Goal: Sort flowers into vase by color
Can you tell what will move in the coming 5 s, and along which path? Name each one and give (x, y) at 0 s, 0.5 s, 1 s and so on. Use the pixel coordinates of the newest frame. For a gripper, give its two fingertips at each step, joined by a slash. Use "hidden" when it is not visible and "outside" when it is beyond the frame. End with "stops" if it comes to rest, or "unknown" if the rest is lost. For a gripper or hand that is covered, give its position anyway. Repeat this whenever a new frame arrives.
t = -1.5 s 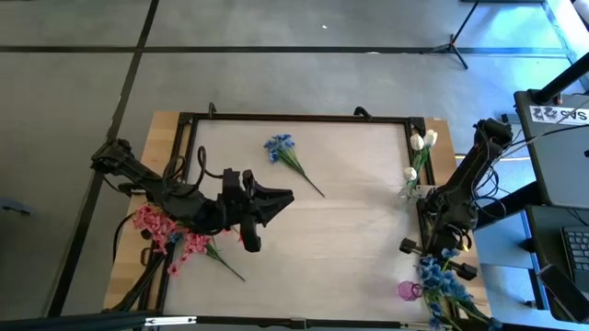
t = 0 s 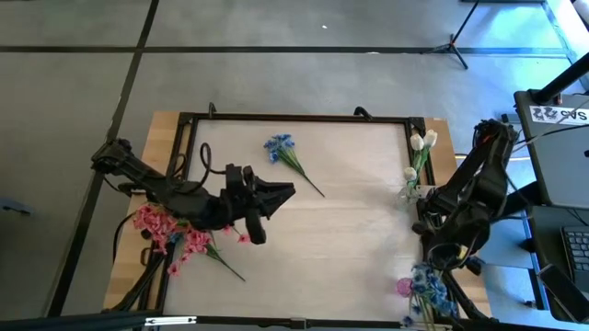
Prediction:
blue flower bunch: (287, 156) (287, 156) (287, 156) (287, 156) (287, 156) (287, 155) (295, 147) (323, 127) (349, 159) (375, 172) (401, 185)
robot's left gripper: (294, 185)/(295, 189) (319, 162)/(322, 165) (306, 132)/(309, 133) (293, 135)/(304, 134) (284, 151)/(295, 148) (280, 157)/(288, 151) (291, 151)/(292, 150) (326, 118)/(326, 119) (341, 166)/(341, 166) (340, 174)/(340, 177) (319, 185)/(316, 195)
robot's right gripper: (440, 276)/(425, 265) (422, 233)/(413, 218) (414, 205)/(409, 186) (407, 205)/(405, 181) (400, 215)/(399, 191) (396, 213)/(397, 189) (385, 207)/(388, 185) (371, 181)/(380, 164) (340, 186)/(345, 167) (333, 179)/(333, 177) (366, 188)/(366, 186)

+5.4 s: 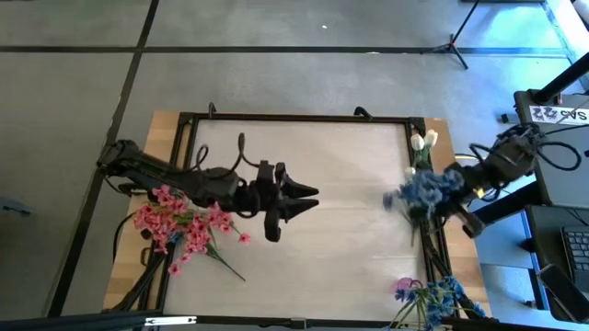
blue flower bunch: (422, 196) (430, 223) (437, 251) (440, 263) (431, 268) (429, 268) (427, 266) stops
robot's left gripper: (318, 192)/(318, 202) (309, 185)/(313, 191) (304, 178)/(309, 182) (303, 176)/(308, 180) (304, 178)/(308, 182) (305, 180)/(309, 183) (304, 180)/(309, 184) (304, 181)/(308, 185) (308, 191)/(312, 195) (310, 198)/(311, 204) (283, 194)/(281, 203)
robot's right gripper: (407, 216)/(407, 216) (419, 256)/(419, 256) (425, 269)/(424, 268) (427, 277)/(426, 276) (422, 279)/(417, 275) (411, 270)/(404, 260) (415, 274)/(404, 260) (421, 274)/(405, 257) (434, 273)/(416, 257) (440, 259)/(424, 243) (433, 234)/(422, 216)

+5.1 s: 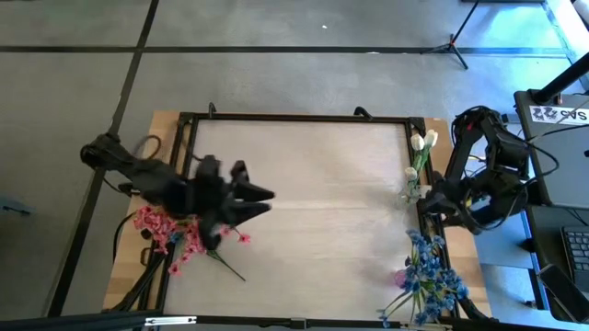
pink flower bouquet: (183, 228) (183, 228) (183, 225) (182, 224) (183, 224) (183, 223) (185, 220) (187, 214) (190, 207) (195, 200) (197, 196)
dark red vase: hidden (213, 218) (213, 218) (213, 218) (213, 218) (213, 218) (216, 216) (224, 213) (229, 209) (233, 206) (235, 204)
robot's left gripper: (275, 196)/(271, 207) (236, 250)/(228, 261) (217, 296)/(217, 299) (200, 307)/(208, 309) (190, 301)/(202, 303) (181, 281)/(192, 287) (191, 250)/(201, 256) (205, 238)/(215, 244) (212, 230)/(221, 236) (221, 217)/(230, 223) (223, 212)/(233, 218)
robot's right gripper: (430, 229)/(420, 211) (418, 205)/(412, 187) (415, 195)/(410, 176) stops

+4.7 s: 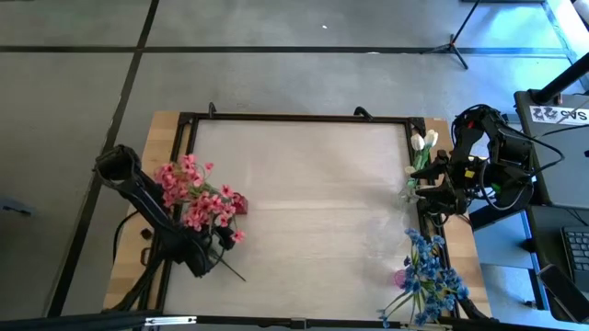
blue flower bunch: (195, 244) (195, 244) (195, 244) (195, 244) (195, 244) (199, 245) (203, 247) (203, 247) (205, 248) (216, 254) (237, 264)
robot's left gripper: (225, 210)/(234, 217) (219, 224)/(228, 231) (198, 267)/(206, 276) (196, 263)/(206, 267) (200, 254)/(212, 254) (208, 256)/(218, 255) (218, 273)/(218, 273) (218, 269)/(221, 269) (208, 258)/(224, 255) (218, 262)/(230, 261) (222, 281)/(223, 281)

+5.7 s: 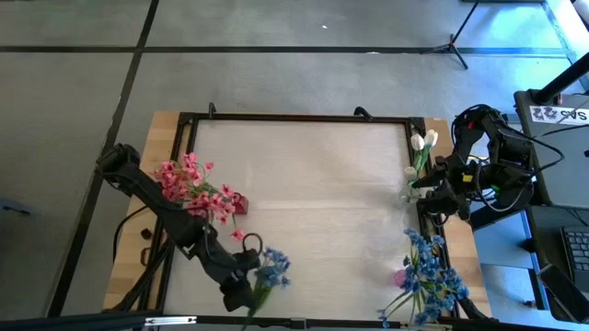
blue flower bunch: (267, 279) (298, 239) (316, 160) (319, 155) (323, 149) (344, 148) (369, 148) (394, 148) (449, 166) (471, 198) (477, 214)
robot's left gripper: (252, 306)/(252, 306) (294, 270)/(294, 270) (324, 187)/(324, 187) (327, 161)/(327, 161) (332, 166)/(332, 166) (341, 174)/(341, 174) (342, 174)/(342, 176) (331, 179)/(330, 189) (324, 171)/(322, 182) (320, 193)/(316, 206) (320, 196)/(316, 209)
robot's right gripper: (417, 202)/(412, 187) (415, 188)/(411, 174) (418, 186)/(415, 169) (405, 192)/(401, 171) (356, 183)/(355, 162) (343, 174)/(343, 155) (332, 166)/(333, 159) (374, 158)/(374, 157) (447, 183)/(447, 183) (468, 213)/(468, 213) (464, 230)/(464, 230)

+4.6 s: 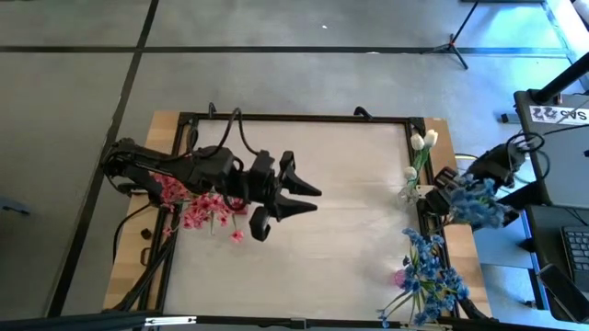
blue flower bunch: (429, 295) (429, 295) (429, 295) (429, 295) (429, 295) (429, 295) (429, 295) (427, 294) (424, 293) (421, 289) (418, 282)
blue flower bunch: (473, 204) (478, 217) (480, 227) (495, 228) (491, 240) (488, 261) (483, 277) (471, 286) (458, 293) (446, 294) (438, 285)
robot's left gripper: (320, 195)/(315, 208) (320, 197)/(316, 209) (321, 196)/(317, 207) (321, 197)/(317, 209) (321, 198)/(318, 209) (321, 199)/(318, 210) (322, 193)/(319, 204) stops
robot's right gripper: (466, 219)/(466, 219) (468, 230)/(468, 230) (471, 239)/(471, 239) (485, 239)/(485, 239) (481, 252)/(481, 252) (477, 271)/(477, 271) (475, 284)/(475, 284) (469, 293)/(469, 293) (458, 298)/(458, 298) (448, 300)/(448, 300) (439, 292)/(439, 292)

